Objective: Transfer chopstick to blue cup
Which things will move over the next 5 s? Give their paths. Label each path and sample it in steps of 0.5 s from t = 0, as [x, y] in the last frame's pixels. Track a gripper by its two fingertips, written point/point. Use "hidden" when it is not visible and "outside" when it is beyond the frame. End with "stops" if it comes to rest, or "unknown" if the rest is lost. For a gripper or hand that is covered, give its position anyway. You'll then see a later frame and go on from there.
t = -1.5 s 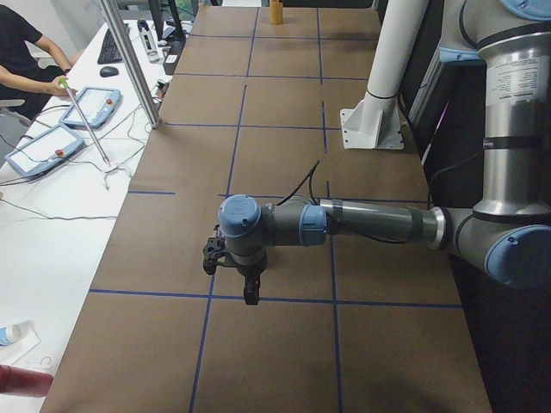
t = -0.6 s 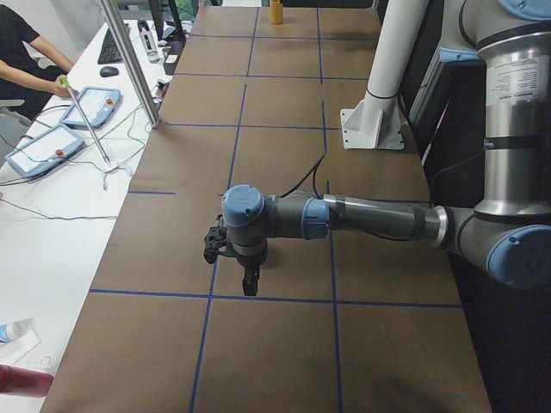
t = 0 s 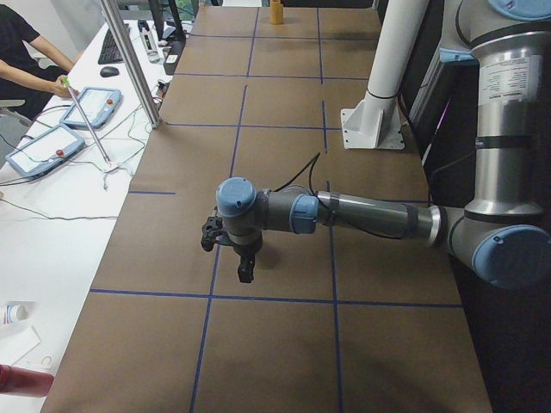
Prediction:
blue cup: hidden hidden hidden [246, 229] [248, 182] [251, 141] [256, 132] [261, 124] [265, 116] stops
white paper cup with blue band: [11, 314] [17, 301] [22, 287] [28, 274] [34, 268] [39, 262] [44, 259] [49, 256] [52, 254] [47, 257] [46, 257]
robot's left gripper: [250, 280]/[256, 251] [242, 246]/[246, 221] [241, 247]/[243, 224] [241, 245]/[243, 229] [238, 197]/[238, 196] [253, 137]/[253, 137] [263, 116]/[263, 116] [266, 116]/[266, 115] [266, 120]/[267, 114] [266, 119]/[267, 103] [265, 121]/[266, 105]

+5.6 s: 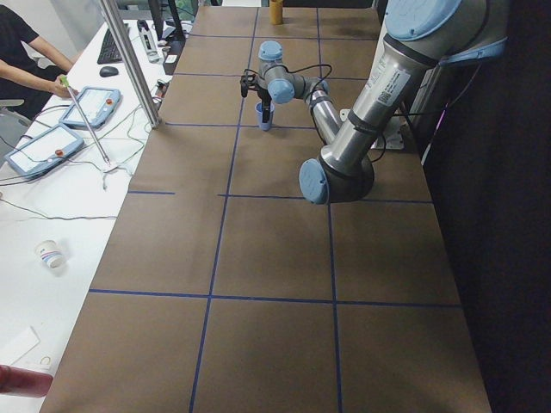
robot's left gripper: [265, 122]/[265, 105] [265, 122]/[265, 106] [265, 125]/[265, 108] [265, 125]/[265, 109] [265, 125]/[265, 109] [266, 125]/[266, 108] [267, 125]/[267, 108] [267, 125]/[267, 108] [267, 124]/[267, 108] [263, 126]/[263, 109] [254, 133]/[255, 115]
robot's right gripper: outside outside outside outside outside outside outside outside outside outside [243, 15]/[243, 15]

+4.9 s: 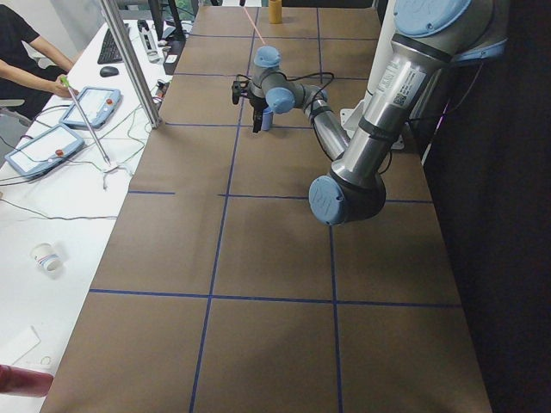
pink chopstick: [254, 26] [256, 57] [257, 76] [257, 86] hidden hidden [257, 103] stops
robot's left gripper: [256, 132]/[256, 114] [252, 132]/[253, 114] [252, 132]/[253, 114] [252, 132]/[253, 114] [253, 132]/[253, 114] [254, 141]/[256, 123] [255, 174]/[261, 157] [242, 214]/[254, 193] [240, 248]/[252, 222] [242, 258]/[252, 230] [254, 267]/[262, 239]
robot's right gripper: [242, 7]/[243, 8] [250, 45]/[250, 45] [253, 65]/[253, 65] [248, 69]/[248, 69] [252, 76]/[252, 75] [257, 67]/[257, 65] [250, 39]/[251, 34] [258, 13]/[255, 5] [273, 3]/outside [282, 1]/outside [286, 1]/outside

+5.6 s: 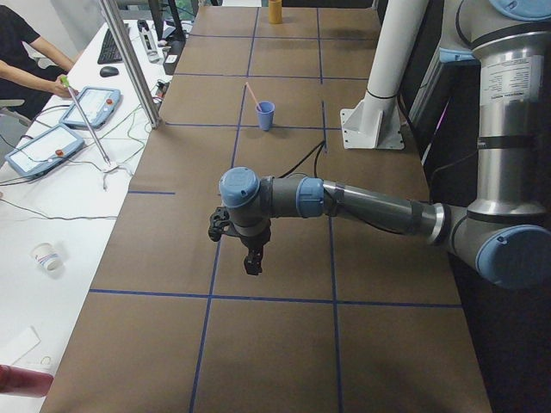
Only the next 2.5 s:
robot's left gripper: [259, 271]/[267, 242] [262, 274]/[269, 245] [264, 280]/[269, 251] [263, 285]/[268, 255] [260, 291]/[264, 260] [255, 296]/[259, 265]

